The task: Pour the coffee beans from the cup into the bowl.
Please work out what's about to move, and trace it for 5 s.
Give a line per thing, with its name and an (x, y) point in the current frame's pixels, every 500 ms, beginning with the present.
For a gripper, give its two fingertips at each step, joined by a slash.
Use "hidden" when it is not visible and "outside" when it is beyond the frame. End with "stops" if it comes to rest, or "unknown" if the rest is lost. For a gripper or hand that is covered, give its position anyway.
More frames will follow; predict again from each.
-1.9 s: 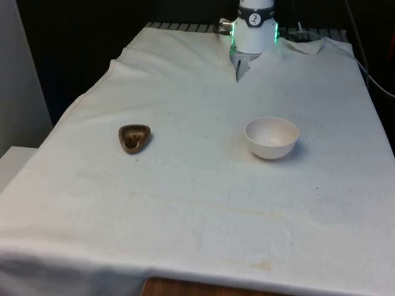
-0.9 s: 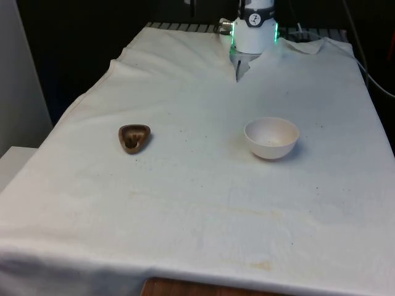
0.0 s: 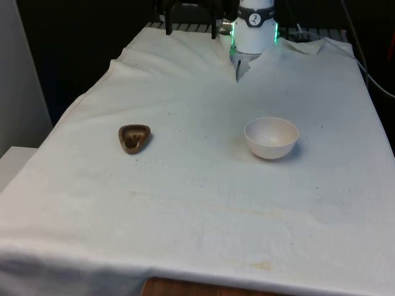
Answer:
black robot gripper: (169, 33)/(214, 38) (162, 38)/(206, 43) (157, 43)/(198, 51) (152, 48)/(191, 58) (150, 56)/(186, 67) (148, 63)/(180, 77) (147, 69)/(176, 85) (146, 75)/(173, 91) (147, 81)/(170, 99) (141, 83)/(161, 102) (137, 85)/(154, 105)

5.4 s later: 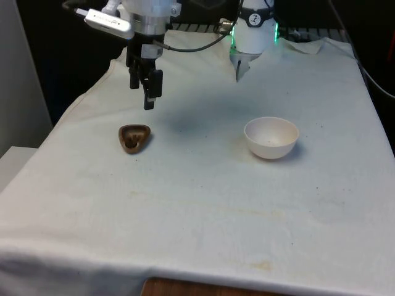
black robot gripper: (135, 87)/(149, 108) (137, 90)/(147, 111) (139, 94)/(145, 115) (143, 98)/(145, 120) (144, 102)/(144, 124) (141, 103)/(138, 125) (134, 103)/(128, 124) (130, 106)/(122, 124) (128, 108)/(120, 126) (129, 110)/(123, 128) (130, 110)/(126, 129)

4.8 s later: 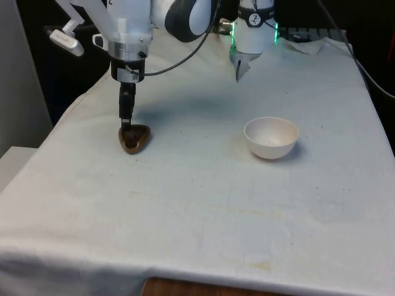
brown wooden cup: (134, 138) (134, 138) (134, 138) (134, 138) (134, 138) (134, 138) (134, 137) (134, 130) (133, 124) (138, 119) (150, 115)
black robot gripper: (130, 110)/(126, 129) (130, 110)/(126, 129) (132, 110)/(130, 128) (134, 110)/(133, 128) (134, 111)/(132, 130) (133, 113)/(131, 131) (133, 114)/(131, 130) (132, 113)/(131, 125) (131, 112)/(131, 120) (135, 110)/(135, 116) (145, 107)/(147, 112)

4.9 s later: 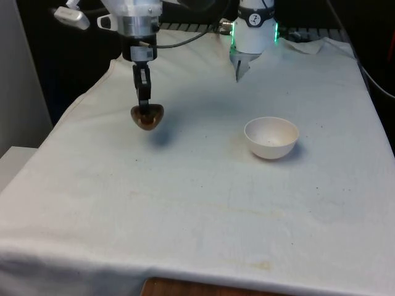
brown wooden cup: (147, 116) (161, 113) (174, 105) (185, 95) (193, 89) (196, 86) (204, 86) (214, 87) (225, 88) (233, 89) (237, 90)
black robot gripper: (143, 107)/(144, 113) (154, 105)/(158, 110) (165, 98)/(170, 102) (175, 88)/(180, 91) (181, 82)/(187, 85) (182, 79)/(189, 81) (188, 79)/(195, 81) (196, 81)/(204, 83) (205, 84)/(213, 84) (212, 86)/(221, 86) (215, 87)/(224, 87)

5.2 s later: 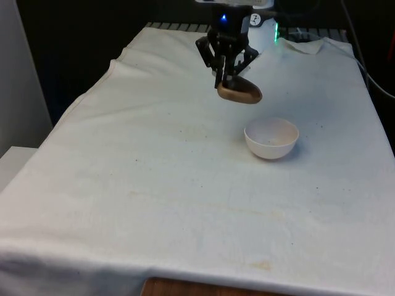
brown wooden cup: (239, 90) (245, 90) (250, 90) (251, 89) (250, 88) (250, 88) (250, 90) (250, 91) (248, 93) stops
black robot gripper: (217, 87)/(225, 87) (222, 87)/(231, 87) (226, 86)/(235, 86) (226, 85)/(236, 85) (226, 83)/(235, 83) (227, 81)/(236, 82) (229, 80)/(238, 82) stops

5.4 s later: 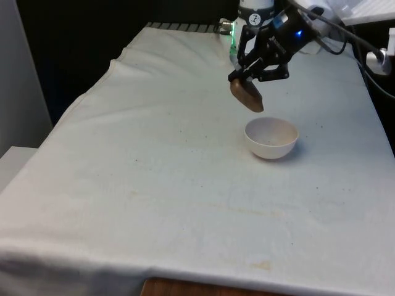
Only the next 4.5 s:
brown wooden cup: (247, 94) (248, 97) (249, 99) (247, 95) (244, 96) (246, 96) (254, 94) (256, 89) (260, 83) (264, 80)
black robot gripper: (230, 78)/(236, 82) (231, 81)/(238, 84) (233, 82)/(239, 86) (232, 78)/(238, 82) (230, 77)/(236, 82) (233, 78)/(238, 83) (242, 75)/(247, 80) (245, 69)/(251, 74) (252, 63)/(257, 68) (258, 59)/(263, 64)

